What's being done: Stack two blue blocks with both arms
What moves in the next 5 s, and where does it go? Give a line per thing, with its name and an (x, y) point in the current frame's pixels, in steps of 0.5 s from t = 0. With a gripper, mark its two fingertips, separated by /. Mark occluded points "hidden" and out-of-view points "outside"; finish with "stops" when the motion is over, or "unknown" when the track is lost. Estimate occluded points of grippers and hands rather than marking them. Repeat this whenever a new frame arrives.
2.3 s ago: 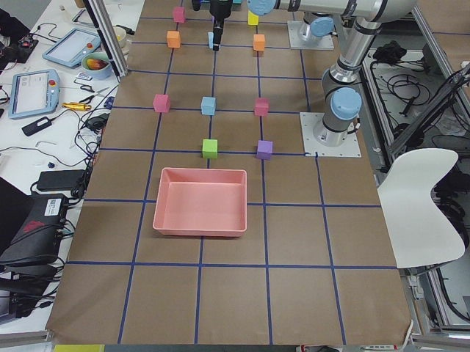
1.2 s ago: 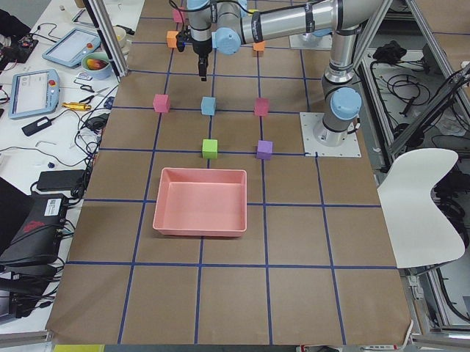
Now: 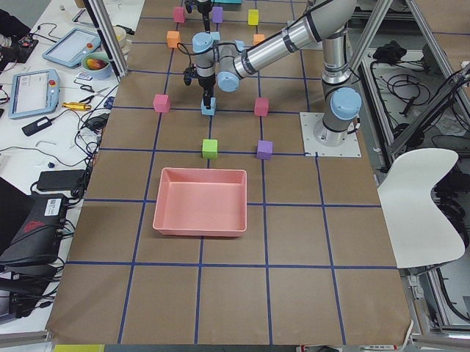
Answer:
light blue block: (209, 106) (209, 106) (210, 106) (210, 106) (208, 104) (206, 101) (205, 98) (208, 92) (210, 86) (216, 78) (222, 69)
light blue block: (214, 40) (213, 39) (213, 39) (214, 39) (225, 50) (235, 62) (244, 71) stops
left gripper: (207, 109)/(208, 100) (207, 110)/(208, 102) (207, 111)/(208, 103) (207, 111)/(208, 104) (205, 108)/(206, 101) (203, 106)/(204, 98) (202, 102)/(203, 95) (204, 97)/(205, 89) (208, 91)/(208, 83) (214, 82)/(214, 75) (220, 74)/(220, 67)
right gripper: (208, 33)/(208, 26) (209, 36)/(209, 29) (210, 39)/(210, 32) (213, 42)/(213, 36) (223, 53)/(223, 47) (233, 65)/(233, 58) (242, 73)/(242, 67) (243, 74)/(243, 68) (243, 72)/(243, 66) (241, 60)/(241, 53) (238, 47)/(238, 40)

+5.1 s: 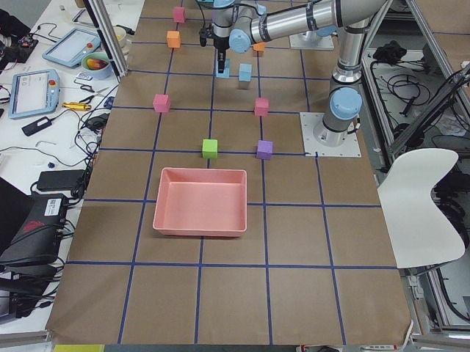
light blue block: (222, 68) (236, 60) (241, 60) (244, 61) stops
left gripper: (221, 73)/(221, 66) (234, 64)/(234, 58) (238, 65)/(238, 58) (241, 66)/(241, 60) (243, 67)/(243, 61) (243, 67)/(243, 60) (244, 67)/(244, 60) (242, 65)/(242, 58) (238, 63)/(238, 55) (227, 59)/(228, 51) (220, 55)/(220, 48)

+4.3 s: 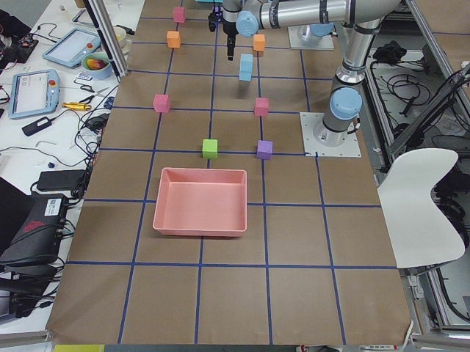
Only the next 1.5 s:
left gripper: (230, 60)/(231, 52) (222, 57)/(223, 49) (215, 53)/(215, 45) (208, 50)/(209, 43)

